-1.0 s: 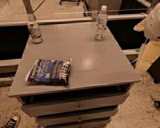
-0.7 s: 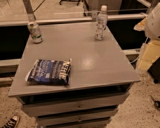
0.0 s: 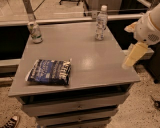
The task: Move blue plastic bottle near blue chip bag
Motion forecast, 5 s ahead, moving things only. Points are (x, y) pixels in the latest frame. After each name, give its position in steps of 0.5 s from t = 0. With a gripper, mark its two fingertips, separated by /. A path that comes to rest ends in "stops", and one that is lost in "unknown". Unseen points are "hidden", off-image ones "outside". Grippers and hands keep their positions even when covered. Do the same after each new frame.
clear plastic water bottle: (102, 24) (102, 24) (102, 24) (102, 24) (102, 24) (102, 24) (102, 24) (100, 24) (96, 24) (98, 24) (101, 23)
robot gripper: (124, 67)/(125, 29) (118, 63)/(121, 28) (112, 60)/(117, 28) (105, 57)/(114, 28) (99, 54)/(111, 28) (98, 46)/(112, 24) (96, 38)/(113, 21) (92, 32)/(105, 18) (90, 26)/(96, 18) (93, 26)/(99, 19) (96, 25)/(102, 19)

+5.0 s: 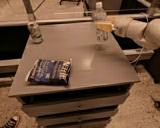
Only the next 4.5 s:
clear plastic water bottle: (101, 23) (98, 25) (93, 29) (88, 36) (84, 43) (80, 46) (79, 47) (80, 46) stops
robot gripper: (96, 25)/(102, 19) (93, 27)/(100, 21) (88, 31)/(94, 25) (83, 37)/(90, 32) (78, 43)/(86, 38) (75, 47)/(82, 41) (74, 48)/(81, 41) (75, 57)/(88, 40) (78, 59)/(92, 38) (92, 49)/(102, 23)

